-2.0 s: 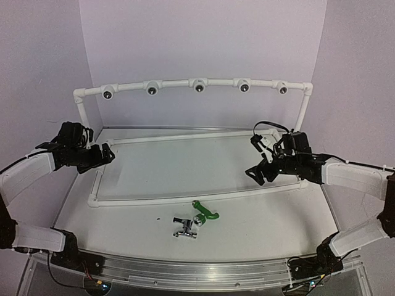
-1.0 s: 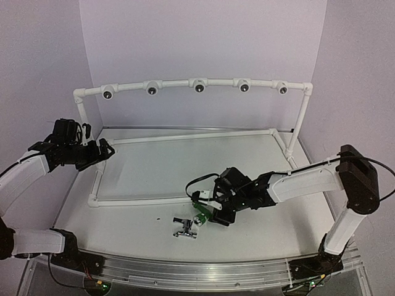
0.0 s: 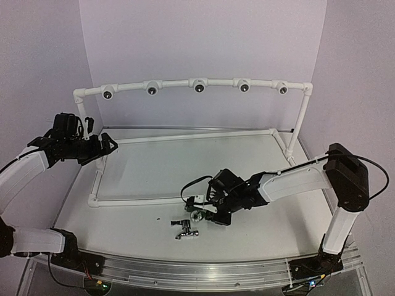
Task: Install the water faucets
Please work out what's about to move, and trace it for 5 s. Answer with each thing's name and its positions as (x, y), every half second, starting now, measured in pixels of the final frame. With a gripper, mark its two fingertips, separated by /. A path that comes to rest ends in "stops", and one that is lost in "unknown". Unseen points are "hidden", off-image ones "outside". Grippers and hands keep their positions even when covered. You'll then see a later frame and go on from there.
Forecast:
green faucet with chrome knob: (199, 213) (145, 218) (141, 218) (141, 218) (141, 220) (157, 194) (178, 157) (199, 114) (205, 101) (208, 98) (210, 96)
robot's left gripper: (98, 155)/(117, 146) (110, 147)/(125, 141) (126, 185)/(146, 187) (140, 212)/(155, 221) (144, 212)/(154, 220) (153, 209)/(155, 211) (178, 150)/(182, 150) (190, 110)/(194, 107) (195, 98)/(197, 94) (202, 101)/(204, 97) (206, 98)/(207, 94)
robot's right gripper: (207, 218)/(208, 215) (200, 200)/(204, 180) (203, 201)/(209, 180) (223, 188)/(232, 167) (225, 188)/(233, 167) (225, 188)/(235, 167) (226, 146)/(239, 125) (229, 136)/(239, 115) (211, 127)/(225, 111) (204, 112)/(214, 102) (208, 105)/(213, 100)

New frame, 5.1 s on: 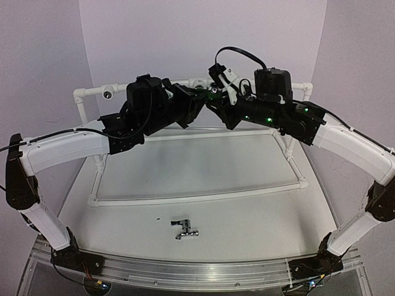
green faucet with chrome knob: (210, 96) (235, 87) (265, 96) (265, 103) (264, 109) (264, 114) (266, 114) (268, 114) (269, 112) (269, 109) (270, 107)
chrome faucet: (185, 229) (185, 229) (185, 229) (185, 229) (185, 229) (185, 229) (185, 229) (185, 229) (187, 233) (189, 237) (190, 241)
white pipe frame with sockets: (193, 139) (193, 139) (193, 139) (193, 139) (193, 139) (193, 139) (193, 140) (191, 148) (190, 151) (189, 154) (188, 157)
robot's left gripper: (206, 98)/(207, 94) (194, 114)/(207, 91) (157, 106)/(179, 96) (126, 87)/(152, 81) (93, 63)/(120, 56) (89, 75)/(112, 70) (91, 83)/(112, 83) (107, 89)/(127, 93) (124, 92)/(145, 96) (129, 82)/(152, 85) (130, 87)/(154, 90)
robot's right gripper: (208, 105)/(213, 100) (227, 97)/(233, 93) (263, 104)/(269, 101) (261, 111)/(266, 109) (259, 119)/(264, 116) (261, 122)/(266, 120) (263, 122)/(268, 120) (265, 123)/(271, 120) (263, 126)/(268, 123) (274, 114)/(279, 112) (267, 114)/(272, 112)

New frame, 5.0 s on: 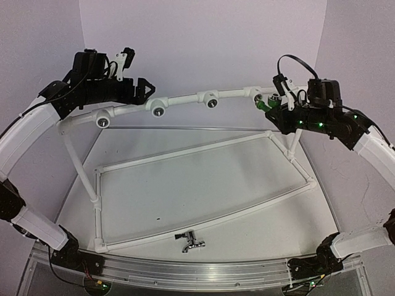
green faucet with chrome knob: (270, 107) (270, 104) (270, 102) (269, 101) (268, 98) (267, 102) (264, 105) (244, 90) (223, 73) (212, 68) (204, 78)
robot's left gripper: (130, 87)/(154, 90) (132, 90)/(154, 94) (149, 93)/(166, 103) (150, 99)/(167, 111) (152, 102)/(168, 113) (152, 103)/(168, 113) (151, 93)/(167, 103) (152, 79)/(164, 81) (170, 77)/(172, 68) (181, 87)/(178, 77) (183, 84)/(176, 74)
robot's right gripper: (267, 114)/(272, 112) (267, 111)/(273, 108) (268, 110)/(273, 108) (267, 110)/(272, 108) (264, 106)/(270, 104) (265, 108)/(270, 106) (261, 112)/(265, 109) (242, 97)/(245, 93) (214, 82)/(217, 75) (205, 79)/(208, 72) (199, 87)/(201, 79)

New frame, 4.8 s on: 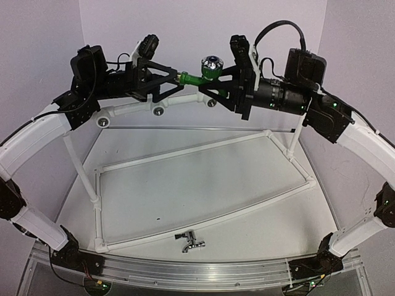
green faucet with chrome knob: (206, 76) (201, 81) (198, 86) (197, 87) (198, 89) (199, 91) (199, 93) (221, 92) (254, 90) (275, 91) (275, 99)
robot's left gripper: (182, 84)/(175, 73) (187, 87)/(181, 78) (192, 91)/(190, 88) (193, 89)/(191, 86) (194, 95)/(193, 91) (194, 96)/(193, 93) (194, 97)/(194, 94) (195, 98)/(194, 94) (183, 90)/(187, 78) (163, 79)/(177, 73) (149, 85)/(169, 81)
robot's right gripper: (200, 86)/(203, 79) (195, 90)/(198, 82) (193, 97)/(195, 88) (194, 98)/(198, 88) (191, 104)/(196, 90) (192, 105)/(195, 92) (193, 105)/(197, 92) (193, 103)/(196, 94) (223, 101)/(228, 93) (267, 105)/(274, 101) (265, 107)/(272, 103)

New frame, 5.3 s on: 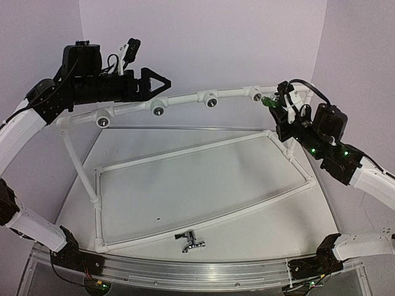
green faucet with chrome knob: (275, 104) (270, 102) (264, 105) (265, 102) (264, 101) (263, 101) (263, 101) (264, 100) (264, 99) stops
robot's right gripper: (271, 108)/(277, 105) (266, 107)/(272, 103) (262, 110)/(268, 106) (264, 106)/(270, 101) (263, 105)/(269, 101) (263, 103)/(268, 98) (261, 104)/(267, 99) (262, 104)/(268, 100) (262, 103)/(268, 101) (260, 101)/(266, 100) (259, 100)/(265, 101)

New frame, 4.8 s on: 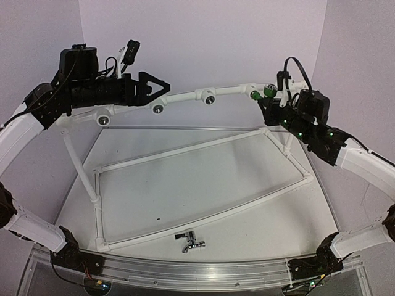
green faucet with chrome knob: (265, 97) (266, 97) (266, 98) (266, 99) (267, 100) (270, 104) (267, 101) (262, 98) (237, 107) (230, 118) (225, 126)
robot's left gripper: (151, 89)/(169, 88) (152, 90)/(169, 90) (152, 90)/(169, 90) (152, 90)/(169, 89) (153, 91)/(170, 90) (152, 91)/(170, 90) (153, 92)/(172, 91) (160, 95)/(172, 103) (174, 103)/(181, 128) (194, 117)/(198, 151) (208, 127)/(210, 154)
robot's right gripper: (259, 101)/(265, 101) (259, 99)/(264, 101) (259, 99)/(262, 103) (259, 98)/(261, 104) (260, 100)/(262, 106) (264, 103)/(265, 109) (264, 104)/(266, 108) (254, 101)/(255, 103) (229, 112)/(229, 115) (227, 123)/(226, 125) (218, 132)/(218, 134)

